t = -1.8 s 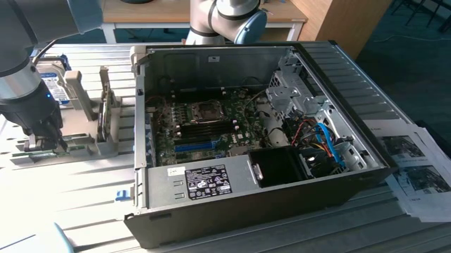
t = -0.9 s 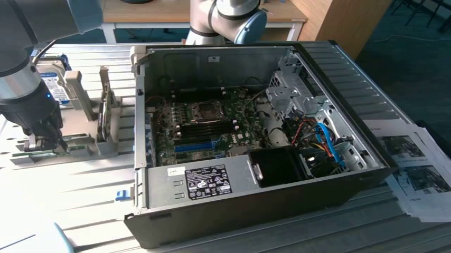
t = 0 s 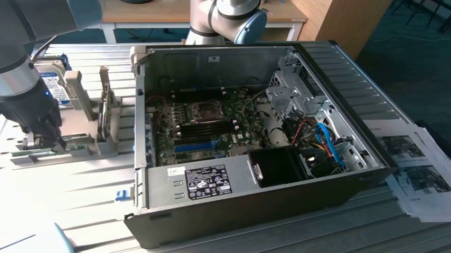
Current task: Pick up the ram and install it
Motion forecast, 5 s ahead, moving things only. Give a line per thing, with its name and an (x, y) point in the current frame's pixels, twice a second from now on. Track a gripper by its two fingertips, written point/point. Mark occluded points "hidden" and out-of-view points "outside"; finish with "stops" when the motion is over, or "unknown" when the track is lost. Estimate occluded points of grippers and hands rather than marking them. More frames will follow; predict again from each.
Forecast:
green RAM stick: (49, 152) (48, 150) (47, 149) (45, 147) (42, 143) (39, 141) (38, 139) (36, 137) (35, 134) (33, 132) (32, 130)
gripper: (75, 146)/(75, 147) (75, 145)/(75, 146) (74, 144)/(74, 144) (73, 142)/(73, 143) (71, 139)/(71, 139) (70, 136)/(69, 137) (68, 134)/(68, 135) (67, 132)/(67, 133) (66, 130)/(66, 131) (65, 128)/(64, 128) (63, 125)/(63, 126)

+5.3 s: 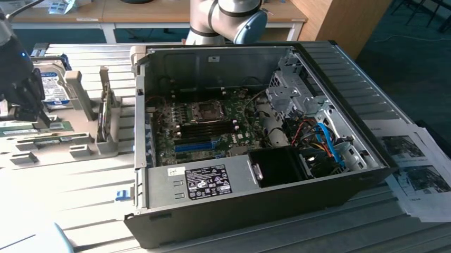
green RAM stick: (30, 129) (28, 126) (26, 124) (24, 121) (21, 117) (18, 114) (15, 110) (13, 107) (10, 104) (7, 100) (5, 97)
gripper: (63, 124)/(62, 125) (61, 122)/(61, 122) (60, 119)/(59, 120) (58, 117)/(58, 117) (56, 113)/(56, 114) (54, 109)/(53, 110) (51, 106)/(51, 106) (49, 102)/(49, 103) (47, 99)/(47, 100) (45, 96)/(45, 96) (43, 92)/(43, 92)

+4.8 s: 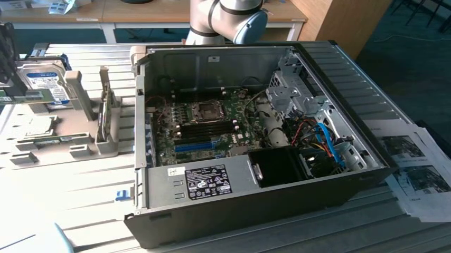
green RAM stick: (6, 98) (4, 96) (4, 95) (3, 93) (2, 92) (1, 91) (1, 91) stops
gripper: (44, 93)/(44, 94) (42, 90)/(41, 90) (42, 89)/(41, 90) (41, 89)/(41, 90) (40, 87)/(40, 88) (39, 86)/(39, 86) (39, 85)/(39, 86) stops

